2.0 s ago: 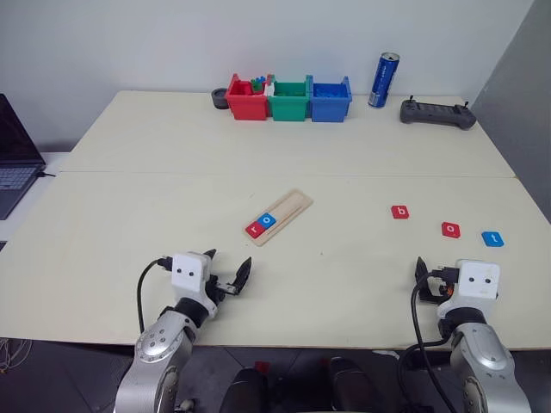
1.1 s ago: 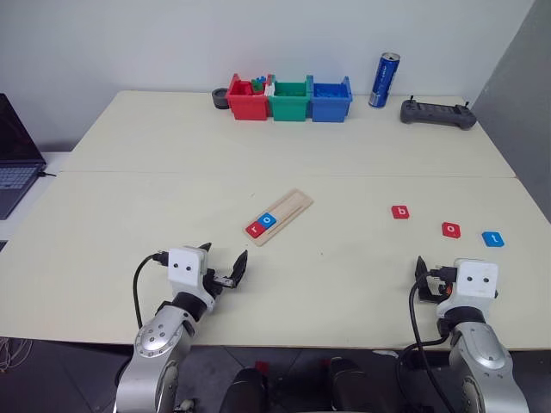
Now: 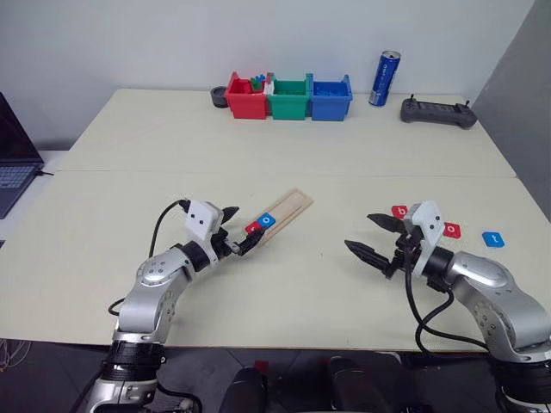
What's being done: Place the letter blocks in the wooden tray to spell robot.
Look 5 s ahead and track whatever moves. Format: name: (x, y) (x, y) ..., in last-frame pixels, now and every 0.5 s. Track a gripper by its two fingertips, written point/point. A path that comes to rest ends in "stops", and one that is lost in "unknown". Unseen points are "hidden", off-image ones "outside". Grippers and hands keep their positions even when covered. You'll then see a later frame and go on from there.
wooden tray: (278, 217) (278, 217) (279, 215) (283, 215) (282, 214) (282, 214) (282, 214) (282, 214) (282, 214) (284, 216) (288, 229)
blue letter o block: (267, 220) (267, 220) (269, 219) (273, 219) (273, 218) (272, 219) (272, 219) (272, 219) (273, 218) (275, 219) (278, 230)
left gripper: (239, 207)/(265, 228) (245, 218)/(270, 237) (251, 220)/(275, 240) (256, 221)/(269, 231) (257, 221)/(269, 231) (250, 213)/(274, 231) (258, 213)/(282, 234) (256, 216)/(280, 236) (256, 219)/(279, 238) (257, 220)/(278, 237) (259, 227)/(274, 249)
right gripper: (344, 241)/(367, 216) (343, 235)/(368, 212) (345, 230)/(372, 207) (348, 227)/(375, 206) (348, 229)/(375, 207) (349, 229)/(376, 207) (349, 231)/(376, 208) (349, 231)/(377, 208) (349, 230)/(377, 208) (349, 230)/(377, 208) (351, 240)/(375, 215)

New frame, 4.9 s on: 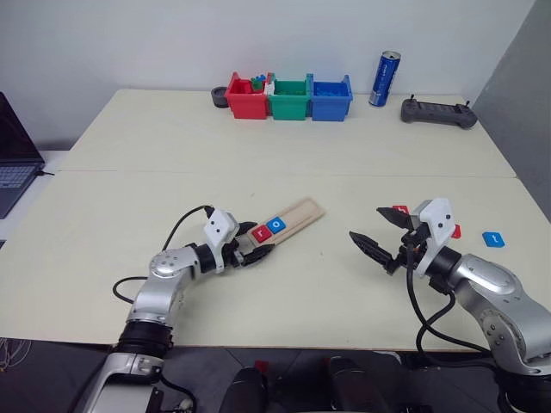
wooden tray: (286, 223) (298, 255) (299, 268) (309, 258) (328, 253) (339, 255) stops
red letter r block: (261, 233) (264, 251) (266, 263) (277, 255) (295, 250) (306, 251) stops
blue letter o block: (276, 225) (284, 250) (286, 263) (296, 255) (314, 250) (325, 251) stops
left gripper: (257, 224)/(275, 244) (268, 238)/(270, 269) (271, 250)/(270, 282) (280, 242)/(281, 274) (300, 238)/(301, 268) (310, 237)/(311, 268) (308, 238)/(311, 272) (302, 240)/(307, 278) (295, 239)/(303, 277) stops
right gripper: (349, 231)/(376, 209) (360, 275)/(372, 237) (370, 272)/(380, 231) (369, 271)/(379, 230) (365, 269)/(377, 229) (361, 268)/(373, 229) (358, 268)/(372, 231) (357, 268)/(372, 232) (365, 259)/(385, 229) (368, 250)/(392, 223) (371, 239)/(399, 219)

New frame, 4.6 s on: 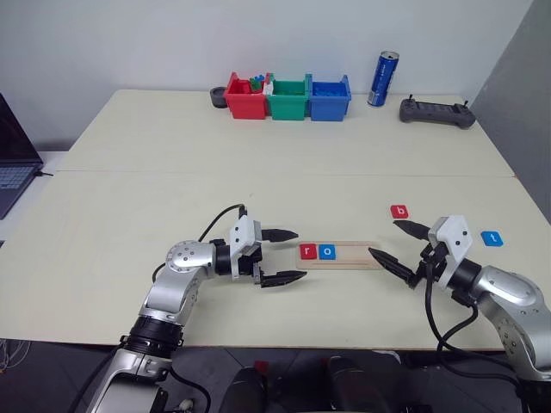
red letter b block: (399, 212) (399, 212) (399, 212) (399, 212) (399, 212) (398, 211) (405, 227) (409, 259) (410, 267) stops
left gripper: (299, 236)/(307, 273) (296, 239)/(306, 276) (294, 242)/(304, 279) (292, 244)/(303, 281) (289, 244)/(301, 281) (289, 245)/(300, 282) (289, 244)/(300, 281) (290, 246)/(303, 283) (292, 244)/(304, 283) (295, 246)/(306, 284) (295, 247)/(307, 285)
right gripper: (368, 248)/(393, 222) (372, 237)/(400, 218) (375, 227)/(408, 214) (377, 212)/(419, 206) (385, 209)/(425, 207) (381, 210)/(417, 208) (394, 226)/(417, 226) (400, 259)/(419, 259) (394, 265)/(430, 264) (397, 278)/(421, 254) (409, 286)/(418, 249)

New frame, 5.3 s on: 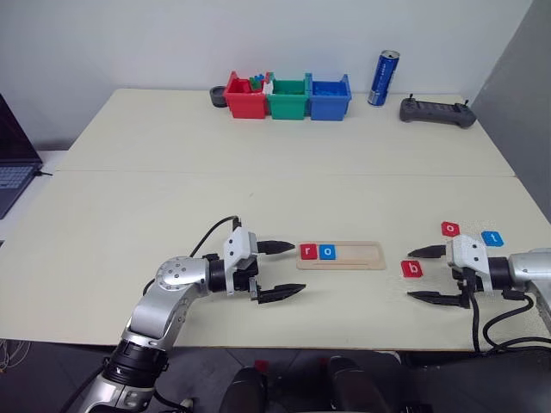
red letter b block: (412, 268) (412, 270) (401, 259) (370, 247) (352, 246) (349, 250) stops
left gripper: (295, 246)/(307, 285) (295, 245)/(307, 284) (294, 244)/(306, 282) (286, 244)/(298, 281) (280, 243)/(292, 280) (279, 242)/(292, 279) (279, 242)/(292, 279) (283, 240)/(295, 277) (289, 236)/(301, 274) stops
right gripper: (406, 293)/(407, 255) (408, 284)/(409, 259) (399, 270)/(401, 250) (369, 257)/(370, 238) (352, 255)/(351, 237) (349, 259)/(349, 241) (351, 259)/(350, 233) (383, 243)/(395, 215) (432, 222)/(471, 213) (434, 220)/(473, 219) (433, 222)/(473, 227)

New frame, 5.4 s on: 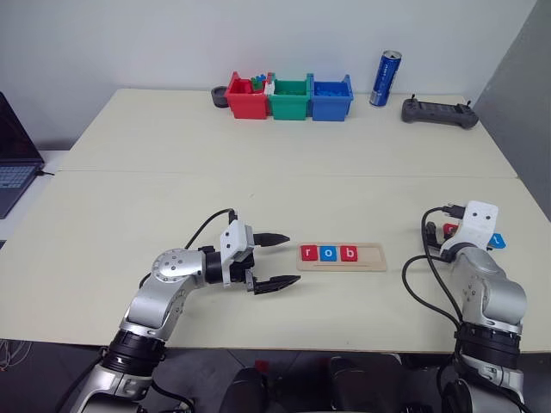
red letter o block: (450, 230) (444, 234) (425, 251) (410, 270) (411, 270) (412, 271) (409, 265) (404, 256) (377, 247) (374, 252) (370, 255)
right gripper: (431, 225)/(470, 233) (432, 231)/(458, 235) (415, 251)/(436, 251) (401, 272)/(419, 265) (408, 277)/(418, 255) (414, 283)/(417, 245) (406, 278)/(407, 249) (399, 266)/(399, 248) (371, 257)/(372, 238) (368, 262)/(368, 243) (371, 262)/(369, 231)

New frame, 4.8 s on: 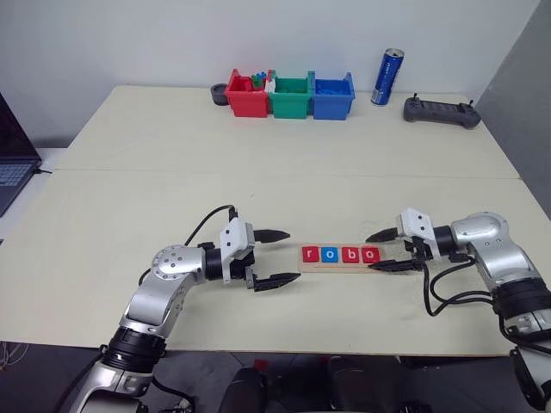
red letter o block: (370, 255) (370, 255) (370, 255) (366, 254) (363, 254) (358, 254) stops
left gripper: (290, 235)/(301, 274) (291, 235)/(302, 274) (293, 235)/(303, 275) (292, 237)/(302, 277) (290, 238)/(300, 277) (288, 237)/(300, 276) (288, 238)/(300, 276) (292, 238)/(302, 277) (297, 236)/(307, 276) (302, 233)/(311, 274) (307, 231)/(315, 272)
right gripper: (368, 267)/(365, 241) (375, 256)/(375, 227) (380, 253)/(380, 249) (376, 252)/(376, 249) (372, 251)/(372, 248) (366, 253)/(366, 250) (364, 250)/(365, 247) (399, 254)/(416, 239) (429, 245)/(463, 232) (452, 241)/(489, 230) (474, 237)/(515, 229)

